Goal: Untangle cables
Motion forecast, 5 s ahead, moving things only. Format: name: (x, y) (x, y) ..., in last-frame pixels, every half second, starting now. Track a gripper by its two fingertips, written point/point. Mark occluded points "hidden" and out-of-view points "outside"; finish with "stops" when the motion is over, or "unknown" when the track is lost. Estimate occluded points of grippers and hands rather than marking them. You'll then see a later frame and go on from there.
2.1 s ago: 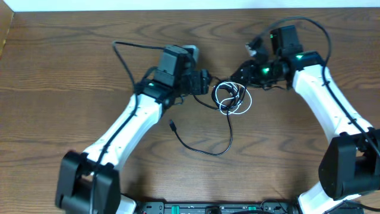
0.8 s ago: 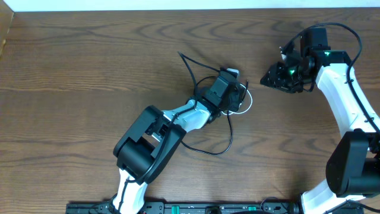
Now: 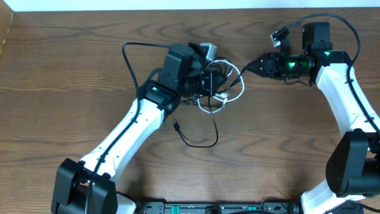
white cable: (220, 87) (218, 88) (214, 99) (229, 93) (242, 96) (239, 87) (243, 87) (246, 89) (239, 89) (248, 105) (214, 107)
thin black cable: (215, 85) (211, 87) (215, 88) (226, 85) (230, 93) (239, 84) (240, 84) (239, 85) (223, 78) (226, 90) (202, 100)
thick black cable: (207, 105) (205, 105) (203, 104) (217, 81) (216, 107) (217, 98) (220, 99) (224, 95) (224, 79) (221, 86) (205, 90)
robot's left gripper: (226, 77)/(227, 78) (221, 78)/(222, 78) (222, 77)/(223, 77) (196, 56)/(197, 56) (180, 53)/(180, 53) (219, 73)/(231, 75) (236, 84)/(247, 86) (228, 75)/(229, 75) (202, 65)/(203, 65) (171, 58)/(172, 58) (164, 75)/(175, 74)
robot's right gripper: (247, 66)/(254, 68) (224, 62)/(231, 64) (220, 80)/(221, 81) (238, 87)/(238, 87) (243, 83)/(243, 83) (239, 72)/(239, 72) (241, 73)/(241, 73) (252, 80)/(252, 80) (253, 85)/(253, 85) (262, 90)/(264, 90) (248, 79)/(252, 80)

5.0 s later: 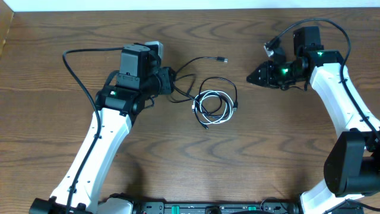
white cable: (214, 107) (215, 107) (215, 107) (215, 107) (223, 93) (222, 96) (216, 97) (210, 94) stops
thin black cable: (202, 100) (209, 108) (210, 106) (211, 106) (224, 93) (221, 90) (211, 76) (202, 56) (200, 66) (223, 92) (240, 92)
thick black cable: (205, 90) (202, 90) (202, 90) (202, 90) (212, 79) (213, 80) (209, 79) (206, 77) stops
robot's left gripper: (164, 75)/(175, 74) (209, 98)/(223, 104) (226, 105)/(238, 112) (225, 104)/(233, 108) (230, 98)/(231, 99) (225, 75)/(226, 75) (207, 33)/(208, 33) (186, 7)/(188, 8) (199, 30)/(200, 30) (224, 55)/(225, 56) (220, 57)/(228, 62)
robot's right gripper: (248, 79)/(252, 80) (255, 81)/(265, 84) (256, 82)/(266, 85) (257, 83)/(268, 85) (255, 82)/(266, 84) (236, 81)/(246, 81) (233, 77)/(244, 77) (221, 79)/(232, 77) (228, 61)/(237, 53) (223, 67)/(227, 54) (235, 32)/(235, 32)

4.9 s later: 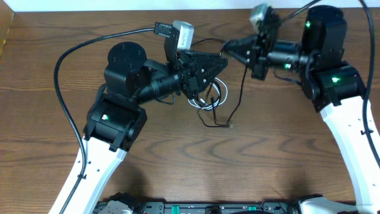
thin black cable: (224, 96) (304, 73) (357, 46) (365, 31) (364, 39) (362, 46) stops
robot's left gripper: (222, 57)/(226, 61) (219, 58)/(228, 65) (216, 58)/(225, 64) (216, 56)/(226, 62) (214, 54)/(224, 59) (215, 54)/(225, 59) (208, 65)/(218, 68) (148, 68)/(159, 65) (147, 70)/(157, 66) stops
robot's right gripper: (223, 49)/(223, 49) outside outside outside (361, 12)/outside (367, 25)/outside (297, 19)/(318, 25) (221, 46)/(232, 46) (185, 69)/(195, 66) (185, 74)/(191, 71) (195, 49)/(195, 49)

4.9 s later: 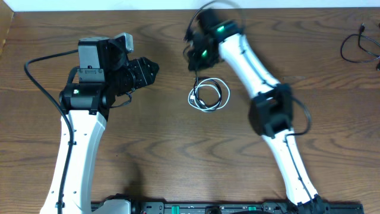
white cable: (208, 95) (209, 86) (211, 76) (215, 68) (223, 65) (231, 62) (213, 61) (182, 64) (175, 77) (189, 98) (195, 122)
thick black cable: (206, 77) (214, 64) (221, 51) (235, 43) (264, 44) (293, 44) (303, 46) (289, 56) (272, 72) (233, 70) (234, 65)
robot's left gripper: (147, 70)/(158, 67) (157, 75)/(179, 71) (183, 74)/(203, 74) (195, 64)/(211, 64) (201, 63)/(215, 62) (198, 69)/(199, 69) (157, 53)/(158, 53) (108, 65)/(109, 64) (112, 65)/(113, 64) (162, 80)/(169, 79) (177, 86)/(191, 89)
robot's right gripper: (190, 67)/(190, 67) (209, 14)/(209, 14) (212, 16)/(212, 16) (217, 16)/(217, 16) (216, 16)/(216, 16) outside outside outside (361, 41)/(361, 41) (282, 54)/(302, 59) (277, 52)/(298, 55)

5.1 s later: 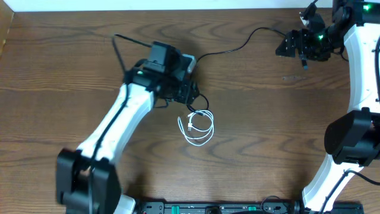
white cable: (197, 127) (197, 128) (197, 128) (197, 128) (199, 109) (200, 93) (205, 97) (214, 100) (222, 105) (223, 91) (238, 65)
thick black cable: (235, 64) (235, 64) (235, 64) (236, 64) (234, 55) (230, 49) (233, 53) (232, 63) (233, 69) (251, 55) (267, 44)
robot's left gripper: (184, 88)/(197, 93) (186, 100)/(193, 99) (185, 101)/(190, 101) (185, 105)/(190, 104) (190, 93)/(191, 92) (188, 66)/(189, 66) (194, 66)/(195, 66) (187, 53)/(187, 53) (180, 81)/(195, 77) (199, 88)/(216, 89) (200, 81)/(219, 84)
robot's right gripper: (276, 51)/(297, 55) (277, 50)/(298, 53) (277, 50)/(297, 53) (273, 51)/(294, 54) (253, 59)/(273, 59) (211, 67)/(225, 64) (207, 77)/(222, 79) (223, 86)/(223, 86) (231, 73)/(231, 73) (245, 54)/(245, 54) (274, 23)/(274, 23)

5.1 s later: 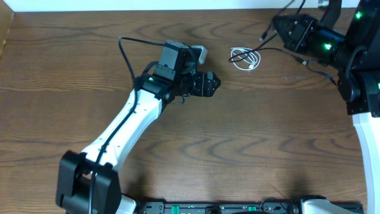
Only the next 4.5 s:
white cable: (245, 58) (254, 67) (265, 79) (266, 78) (265, 78) (264, 79) (264, 79) (264, 79) (247, 74) (227, 67)
thick black cable: (270, 43) (269, 41) (296, 44) (289, 50) (308, 74) (292, 106) (292, 107) (292, 107) (272, 88) (248, 67)
robot's left gripper: (201, 80)/(220, 83) (203, 79)/(221, 82) (217, 77)/(236, 82) (242, 86)/(260, 92) (210, 91)/(228, 94) (174, 71)/(194, 73) (161, 75)/(182, 74) (156, 77)/(176, 75) stops
robot's right gripper: (271, 18)/(271, 18) outside outside outside (359, 39)/(359, 39) (318, 78)/(333, 87) (245, 85)/(255, 84) (246, 93)/(253, 92) (243, 97)/(243, 97) (238, 40)/(238, 40)

